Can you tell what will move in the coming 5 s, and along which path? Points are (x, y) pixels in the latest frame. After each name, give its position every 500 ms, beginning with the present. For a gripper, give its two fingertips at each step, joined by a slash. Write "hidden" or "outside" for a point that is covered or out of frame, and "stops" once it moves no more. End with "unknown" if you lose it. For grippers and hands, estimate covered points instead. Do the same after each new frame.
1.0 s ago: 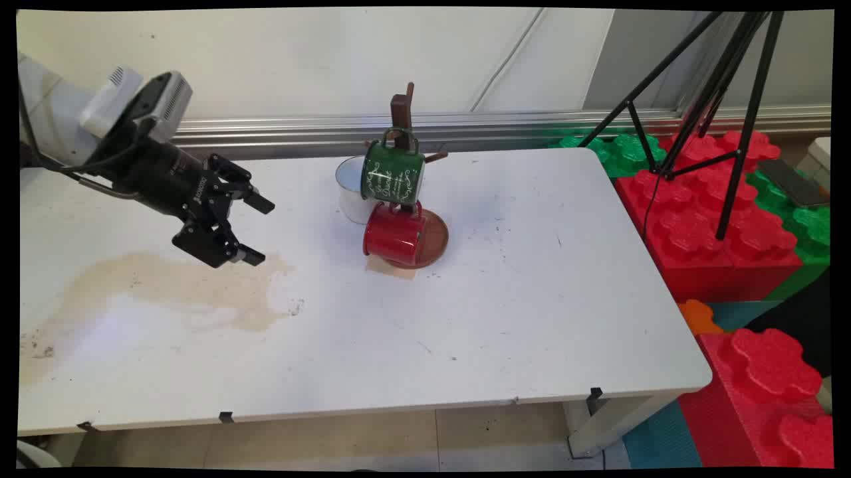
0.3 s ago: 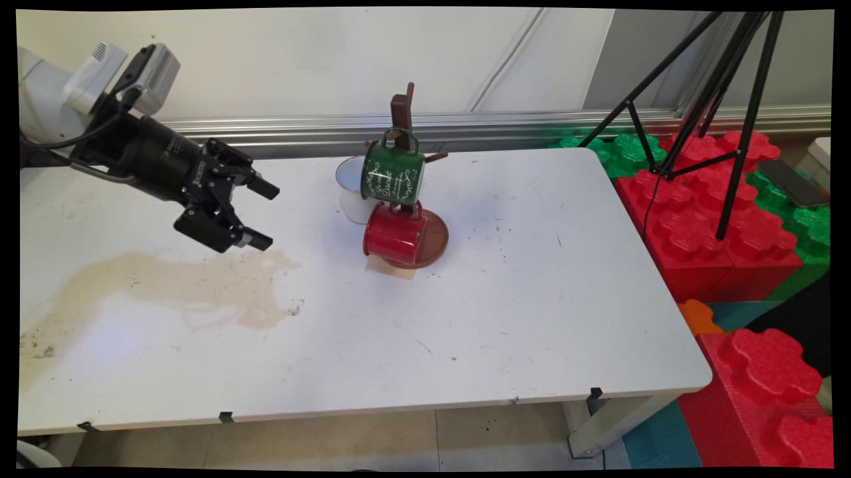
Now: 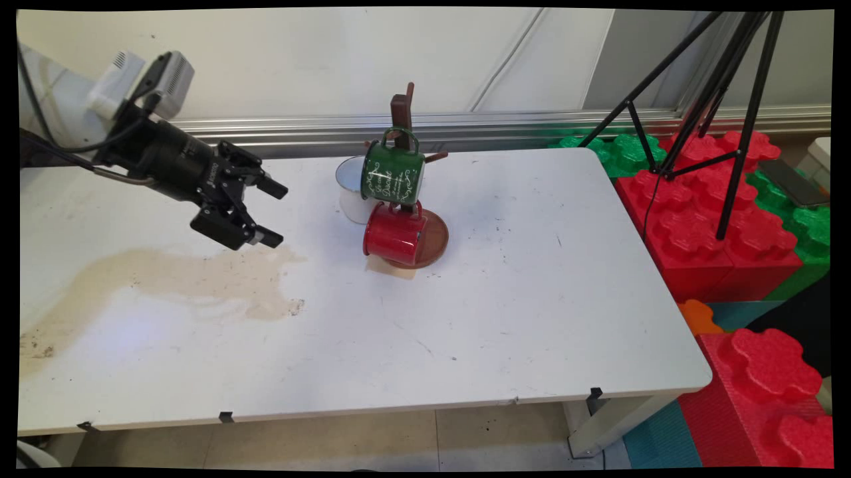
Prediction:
red mug: (395, 234) (395, 234) (395, 234) (395, 234) (395, 234) (395, 234) (395, 234) (396, 233) (400, 233) (396, 235) (389, 255)
black robot gripper: (281, 242)/(286, 194) (297, 250)/(301, 205) (316, 255)/(320, 211) (338, 256)/(341, 216) (354, 257)/(355, 221) (365, 257)/(366, 225) (373, 257)/(373, 228) (379, 252)/(377, 234) (379, 246)/(380, 240) (373, 247)/(374, 242) (362, 264)/(364, 259)

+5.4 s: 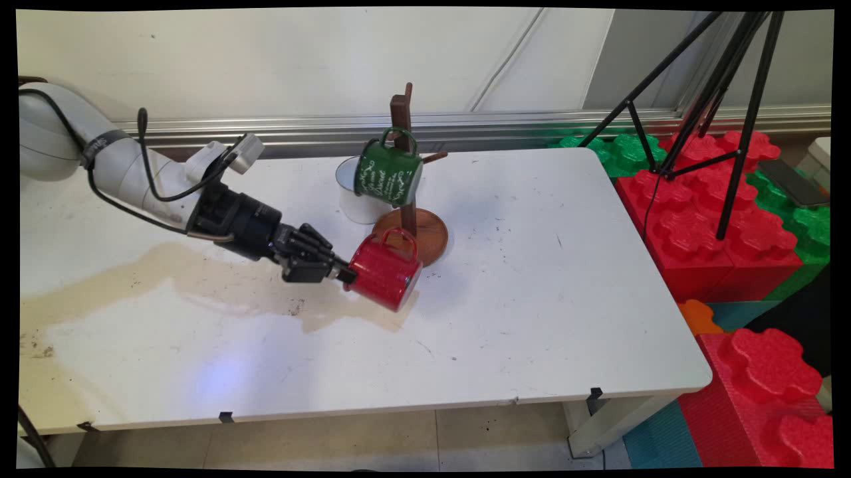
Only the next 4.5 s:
red mug: (384, 271) (366, 283) (350, 291) (328, 292) (303, 288) (289, 269) (275, 249) (264, 234) (265, 238) (266, 242)
black robot gripper: (354, 278)/(356, 274) (335, 290)/(337, 285) (316, 297)/(319, 292) (292, 297)/(295, 292) (266, 292)/(269, 287) (255, 273)/(257, 267) (244, 253)/(246, 248) (235, 240)/(237, 231) (232, 250)/(240, 226) (230, 259)/(242, 222)

